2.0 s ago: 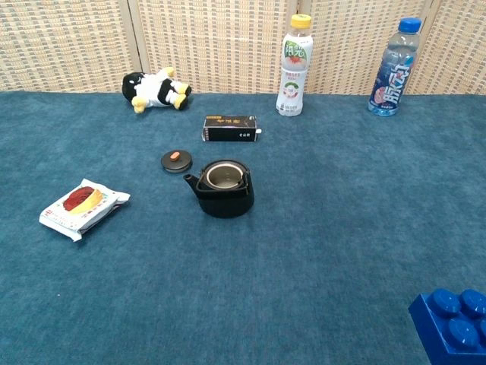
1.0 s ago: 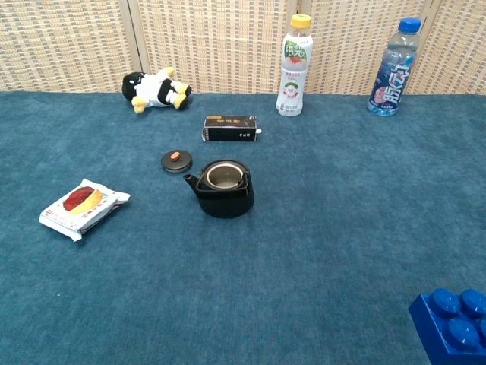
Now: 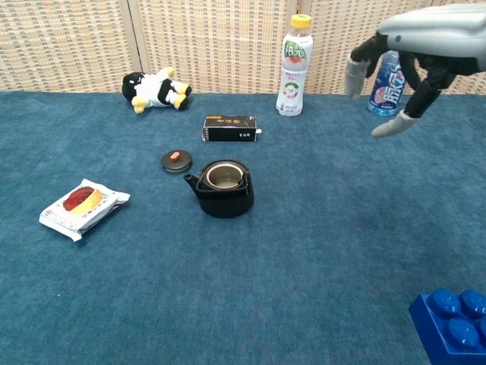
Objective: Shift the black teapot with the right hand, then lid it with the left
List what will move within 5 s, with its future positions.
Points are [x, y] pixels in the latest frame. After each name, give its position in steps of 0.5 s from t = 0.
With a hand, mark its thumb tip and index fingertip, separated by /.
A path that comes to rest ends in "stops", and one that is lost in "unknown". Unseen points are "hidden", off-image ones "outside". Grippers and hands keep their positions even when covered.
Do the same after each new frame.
right robot hand: [374, 134]/[352, 96] [299, 149]/[277, 114] [252, 175]/[230, 143] [229, 200]/[210, 168] [222, 207]/[208, 176] [220, 212]/[209, 182] [222, 218]/[212, 189] [222, 221]/[215, 192] [217, 221]/[213, 193] [215, 225]/[212, 196] [211, 223]/[210, 195]

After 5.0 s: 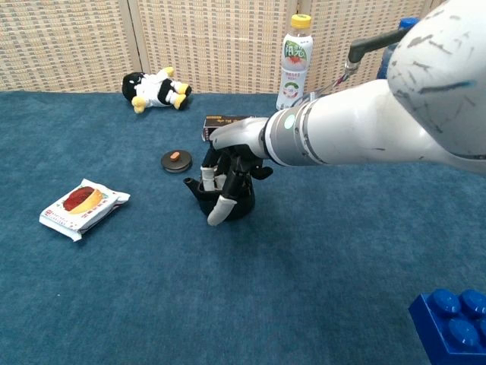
black teapot: [225, 192] [226, 196] [225, 193] [216, 196] [207, 200] [202, 204] [198, 207] [194, 212] [197, 214] stops
right robot hand: [211, 223]/[210, 195] [207, 200]/[210, 189] [209, 168]/[213, 182] [206, 157]/[208, 175] [199, 157]/[202, 178] [191, 161]/[193, 182] [181, 169]/[183, 187] [183, 170]/[185, 189] [187, 173]/[188, 191] [188, 179]/[191, 195] [192, 219]/[189, 195]

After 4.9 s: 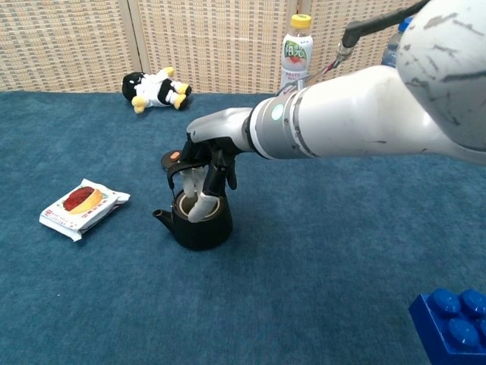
right robot hand: [191, 220]/[190, 196] [193, 217]/[188, 191] [195, 214]/[189, 187] [206, 209]/[194, 177] [254, 178]/[234, 141] [373, 146]/[342, 101] outside outside outside outside outside
left robot hand: outside outside outside outside outside outside outside outside outside [0, 175]/[5, 141] [22, 162]/[46, 127]

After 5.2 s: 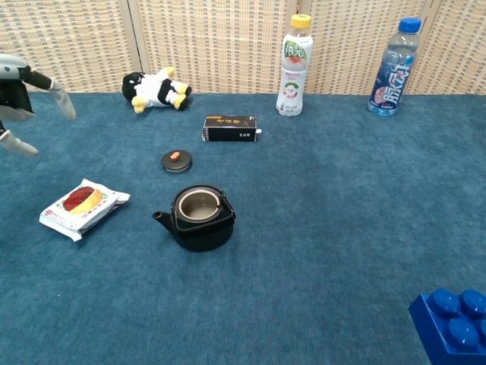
left robot hand: [37, 154]/[73, 118] [81, 149]/[109, 119] [110, 145]/[133, 118] [133, 149]/[155, 124] [153, 159]/[174, 133] [162, 166]/[181, 139] [168, 170]/[182, 143] [169, 172]/[182, 148] [170, 173]/[181, 150] stops

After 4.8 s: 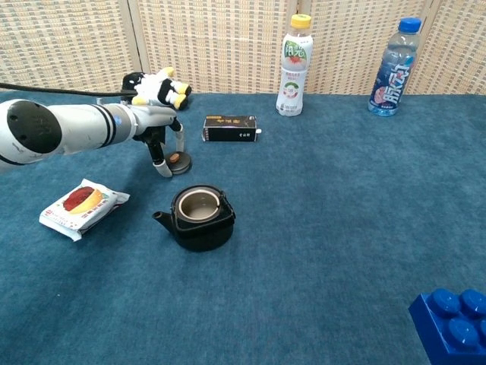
black teapot lid with orange knob: [176, 163] [175, 163] [176, 158] [175, 149] [167, 139] [166, 143] [172, 158] [184, 175] [192, 190] [196, 195] [199, 197]
left robot hand: [170, 176]/[180, 152] [169, 176]/[179, 153] [170, 170]/[180, 146] [168, 163]/[179, 137] [159, 153]/[173, 126] [156, 160]/[173, 130] [162, 177]/[182, 145] [172, 194]/[194, 161] [179, 209]/[201, 175] [184, 214]/[206, 180] [187, 216]/[208, 183]

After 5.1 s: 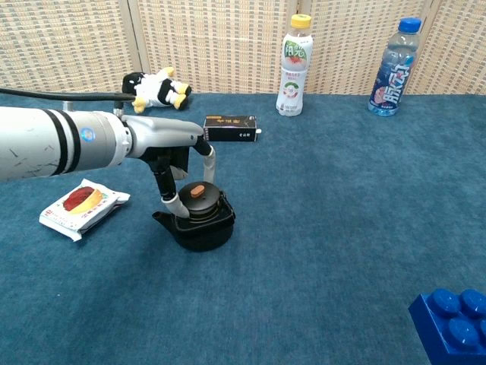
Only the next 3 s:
left robot hand: [188, 216]/[208, 183] [188, 217]/[207, 185] [188, 215]/[211, 183] [177, 199]/[200, 167] [117, 166]/[140, 133] [51, 164]/[79, 125] [11, 173]/[44, 127]

